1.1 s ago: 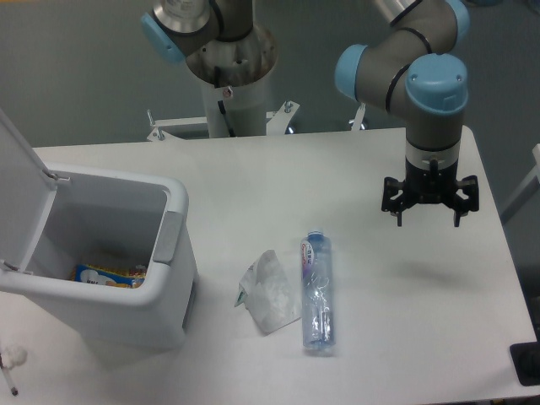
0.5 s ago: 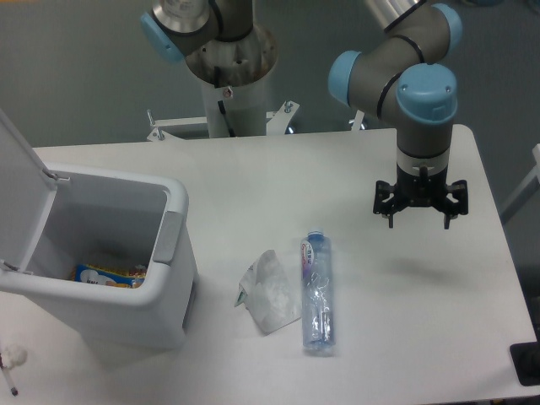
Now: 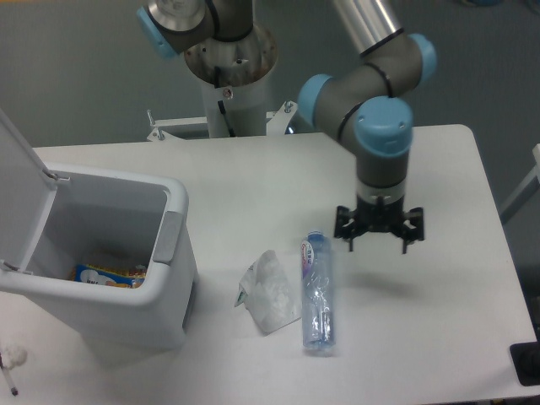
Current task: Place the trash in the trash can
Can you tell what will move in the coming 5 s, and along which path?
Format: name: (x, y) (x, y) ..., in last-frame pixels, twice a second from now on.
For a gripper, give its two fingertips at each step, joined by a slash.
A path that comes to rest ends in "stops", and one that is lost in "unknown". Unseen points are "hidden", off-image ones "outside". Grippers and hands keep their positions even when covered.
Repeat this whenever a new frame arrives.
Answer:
crumpled translucent plastic bag: (269, 293) (269, 293) (269, 293) (272, 304) (277, 318) (274, 313) (206, 267) (125, 245) (128, 261) stops
gripper: (404, 249)/(355, 248) (326, 274)/(278, 273) (292, 292)/(247, 287) (265, 295)/(265, 295) (265, 304)/(265, 304) (268, 292)/(268, 292) (195, 230)/(195, 230) (114, 217)/(70, 199) (140, 221)/(73, 194) (319, 259)/(259, 252) (364, 300)/(314, 303)

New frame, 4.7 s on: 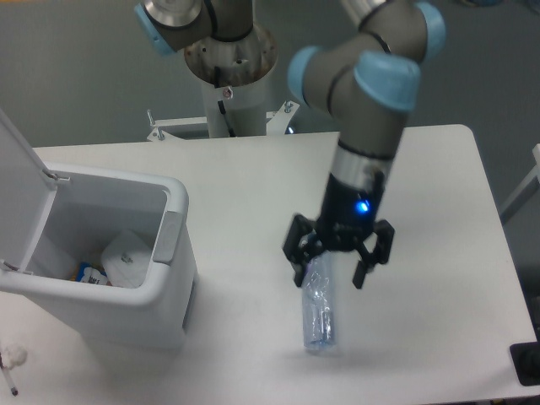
clear blue plastic bottle: (317, 293) (317, 293) (317, 293) (317, 293) (317, 293) (317, 292) (310, 298) (280, 288) (137, 242) (107, 249) (114, 264)
gripper: (356, 284)/(301, 281) (348, 312)/(302, 317) (347, 322)/(301, 328) (345, 331)/(300, 336) (333, 337)/(308, 340) (332, 338)/(317, 339) (320, 331)/(302, 331) (304, 321)/(280, 316) (140, 252)/(111, 236) (81, 235)/(5, 181) (149, 256)/(77, 213)

